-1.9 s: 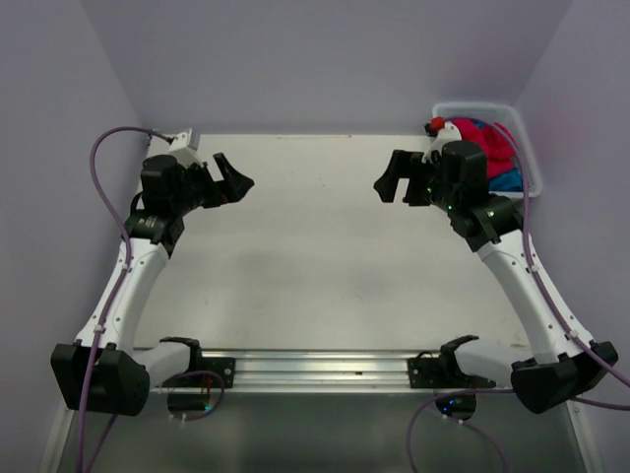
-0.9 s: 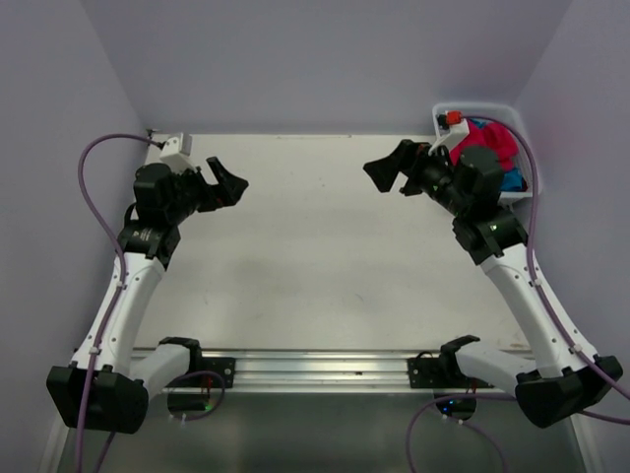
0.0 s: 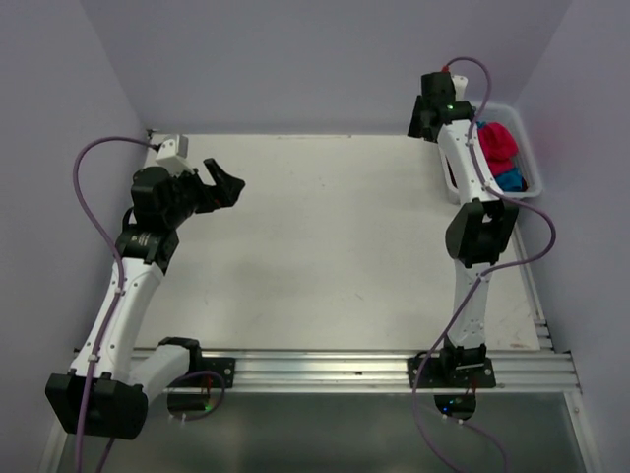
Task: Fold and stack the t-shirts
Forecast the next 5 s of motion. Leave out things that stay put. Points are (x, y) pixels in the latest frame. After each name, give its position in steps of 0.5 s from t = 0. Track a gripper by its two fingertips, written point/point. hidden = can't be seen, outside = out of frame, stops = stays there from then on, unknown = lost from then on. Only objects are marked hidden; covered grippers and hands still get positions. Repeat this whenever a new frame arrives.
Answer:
red t-shirt: (479, 149) (479, 149) (479, 149) (476, 148) (461, 146) (371, 189) (296, 233) (293, 251) (284, 260) (278, 260) (278, 260)
robot's left gripper: (212, 186)/(242, 182) (218, 207)/(247, 203) (218, 206)/(247, 203) (217, 206)/(246, 203) (218, 206)/(246, 203) (213, 202)/(242, 198) (203, 195)/(234, 190) (199, 193)/(231, 188) (200, 193)/(232, 188) (217, 198)/(247, 196) (233, 210)/(261, 211)
robot's right gripper: (424, 136)/(456, 142) (476, 138)/(508, 150) (465, 164)/(482, 169) (480, 164)/(480, 164) (473, 97)/(473, 97) (365, 140)/(365, 140) (329, 176)/(329, 176) (332, 187)/(332, 187) (262, 237)/(273, 216) (301, 198)/(330, 174) (320, 199)/(353, 178)

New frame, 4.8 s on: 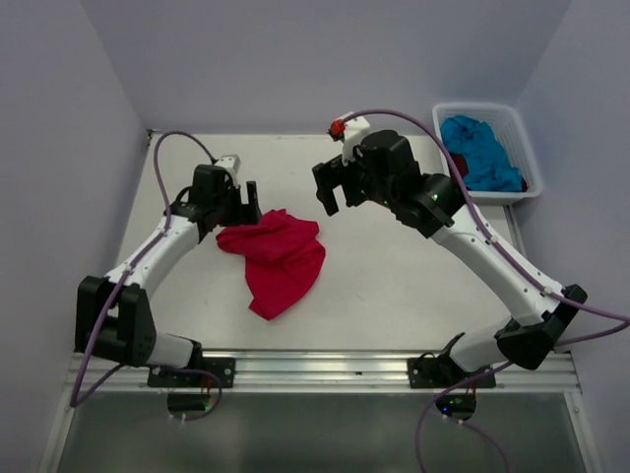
red t-shirt: (278, 260) (278, 260) (278, 260) (278, 260) (278, 260) (276, 251) (267, 226) (253, 206) (253, 197) (257, 188) (238, 190)
robot's left gripper: (230, 216)/(260, 215) (239, 218)/(264, 222) (252, 224)/(274, 232) (251, 222)/(262, 226) (257, 227)/(261, 228) (259, 220)/(259, 220) (229, 101)/(229, 101) (216, 94)/(216, 94) (227, 60)/(227, 60) (206, 53)/(206, 53) (201, 53)/(201, 53)
robot's right gripper: (319, 193)/(352, 172) (322, 201)/(355, 180) (324, 203)/(356, 182) (324, 206)/(356, 185) (324, 206)/(357, 186) (326, 208)/(359, 187) (326, 210)/(359, 189) (326, 210)/(358, 190) (315, 223)/(346, 206) (330, 207)/(365, 197) (300, 217)/(332, 209)

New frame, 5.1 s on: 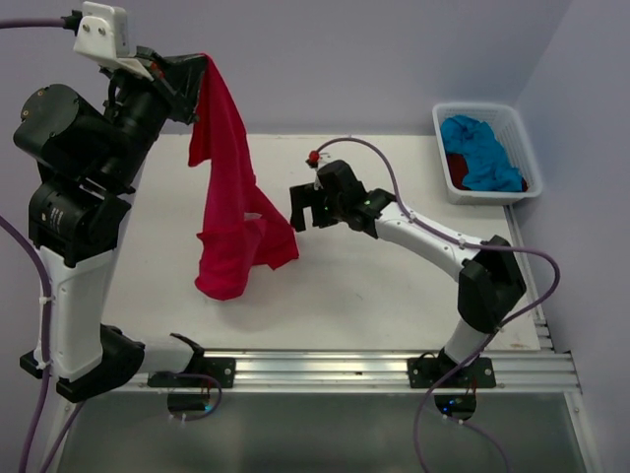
red t-shirt: (234, 190) (247, 203) (253, 223) (249, 236) (245, 249) (243, 256) (243, 256) (243, 256) (243, 256) (244, 248) (247, 222)
robot's left gripper: (201, 53)/(201, 53) (214, 80)/(214, 80) (175, 155)/(175, 155) (174, 194)/(213, 177) (258, 205)/(285, 212) (260, 217)/(275, 223) (265, 235)/(277, 242) (257, 231)/(268, 237) (257, 227)/(266, 232) (261, 229)/(261, 229) (271, 145)/(271, 145)
robot's right gripper: (292, 223)/(322, 214) (276, 243)/(300, 233) (281, 231)/(307, 219) (291, 230)/(318, 218) (301, 225)/(330, 212) (304, 224)/(333, 211) (307, 221)/(337, 208) (309, 221)/(338, 208) (309, 223)/(338, 209) (309, 224)/(338, 211) (314, 225)/(344, 212)

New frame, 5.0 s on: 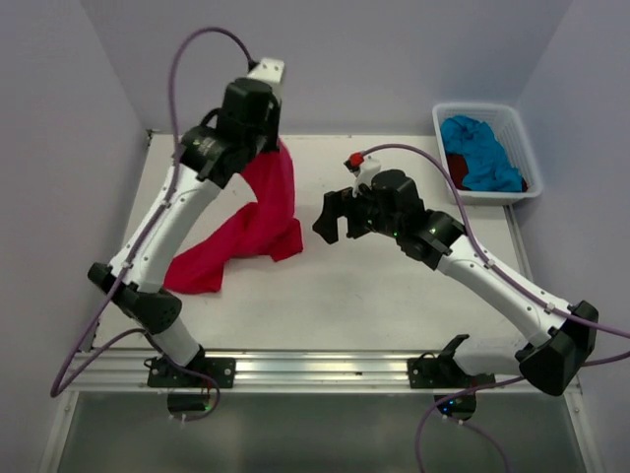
red t-shirt: (247, 222) (246, 192) (233, 186) (214, 197) (203, 207) (200, 211) (203, 217) (213, 224) (254, 234) (276, 231) (269, 229)
robot's left gripper: (270, 131)/(270, 131) (212, 77)/(212, 77) (167, 44)/(167, 44) (130, 33)/(130, 33) (138, 51)/(138, 51) (126, 61)/(126, 61) (132, 74)/(132, 74) (127, 86)/(127, 86) (183, 149)/(183, 149) (160, 153)/(160, 153) (168, 119)/(168, 119)
robot's right gripper: (314, 226)/(344, 213) (316, 234)/(346, 223) (303, 246)/(331, 236) (280, 234)/(307, 226) (268, 258)/(290, 250) (271, 275)/(290, 267) (276, 259)/(277, 259) (307, 242)/(307, 242) (382, 204)/(382, 204) (432, 189)/(432, 189) (389, 182)/(389, 182)

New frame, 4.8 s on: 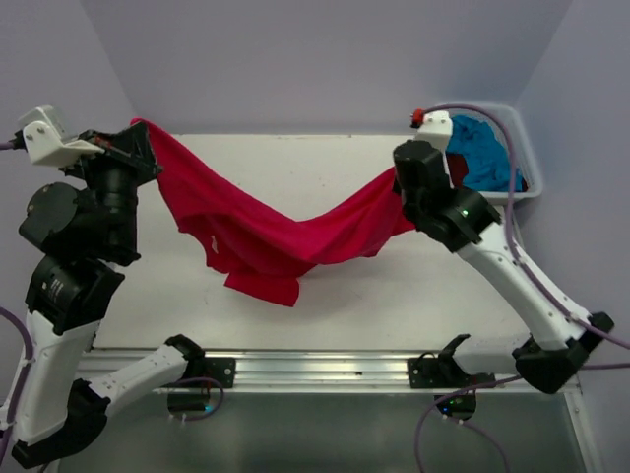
red t-shirt: (268, 224) (273, 240) (266, 239) (251, 236) (275, 256) (290, 259) (301, 250) (304, 245) stops
robot's left gripper: (141, 121)/(141, 121) (197, 152)/(197, 152) (182, 160)/(182, 160) (133, 150)/(133, 150) (237, 160)/(237, 160) (211, 198)/(211, 198) (192, 194)/(192, 194) (192, 201)/(192, 201) stops
robot's right gripper: (408, 166)/(408, 166) (383, 209)/(383, 209) (370, 195)/(370, 195) (369, 200)/(369, 200) (378, 187)/(378, 187) (376, 209)/(376, 209) (399, 188)/(399, 188) (366, 171)/(389, 180) (358, 173)/(375, 174) (360, 231)/(377, 231) (359, 240)/(366, 241)

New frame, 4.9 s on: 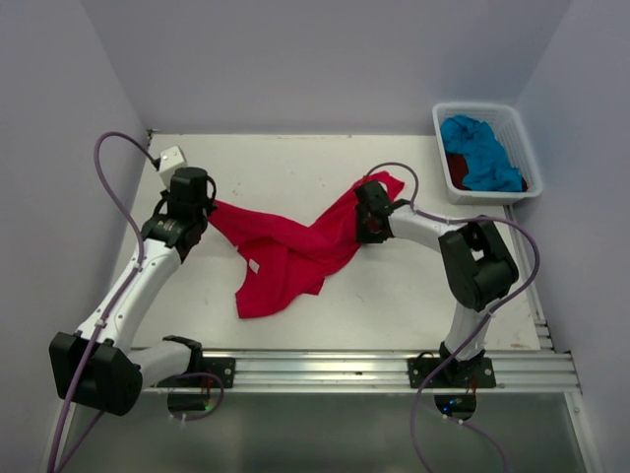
robot's right gripper: (359, 240)/(366, 241) (363, 237)/(363, 237) (366, 233)/(366, 233) (316, 186)/(316, 186) (313, 211)/(331, 208) (329, 190)/(349, 187) (340, 244)/(345, 244) (330, 238)/(335, 240) (340, 236)/(346, 238) (338, 239)/(344, 241) (330, 235)/(335, 237)

